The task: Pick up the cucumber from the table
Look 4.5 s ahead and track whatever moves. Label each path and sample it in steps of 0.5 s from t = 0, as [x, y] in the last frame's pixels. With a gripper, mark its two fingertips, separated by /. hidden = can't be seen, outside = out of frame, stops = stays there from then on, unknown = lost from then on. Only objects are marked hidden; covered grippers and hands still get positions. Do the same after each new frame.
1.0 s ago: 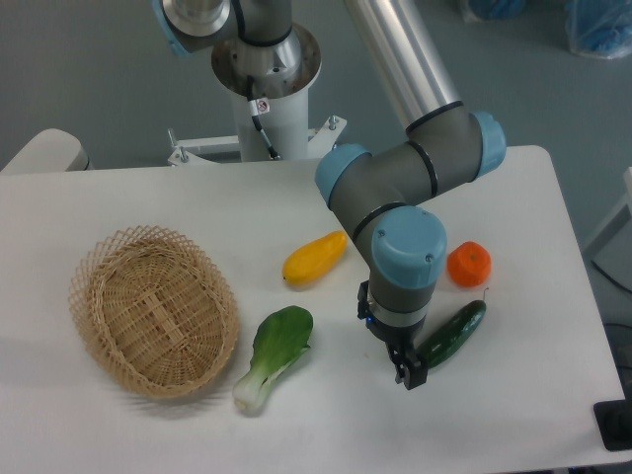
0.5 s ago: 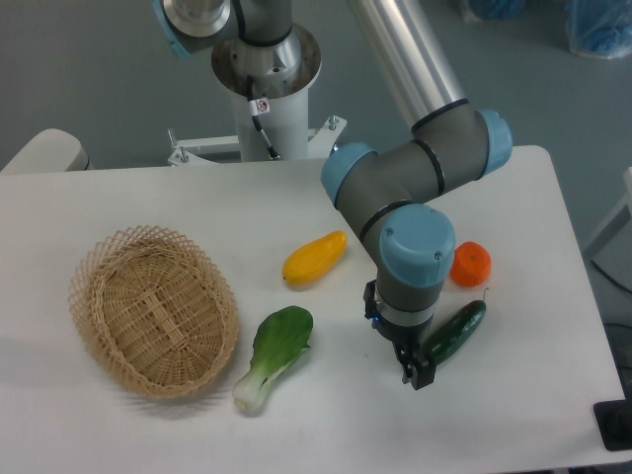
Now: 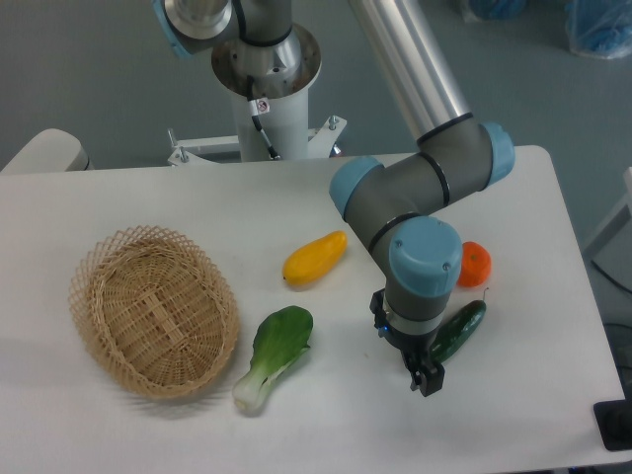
dark green cucumber: [450, 337] [450, 337] [450, 337] [450, 337] [450, 337] [454, 337] [458, 337] [467, 337] [469, 346] [449, 360]
gripper: [417, 386]/[387, 337] [425, 392]/[395, 344] [452, 400]/[419, 353] [489, 383]/[456, 337] [472, 362]/[442, 318] [472, 365]/[440, 323] [457, 354]/[440, 331] [465, 337]/[465, 337] [469, 347]/[469, 347] [443, 362]/[443, 362]

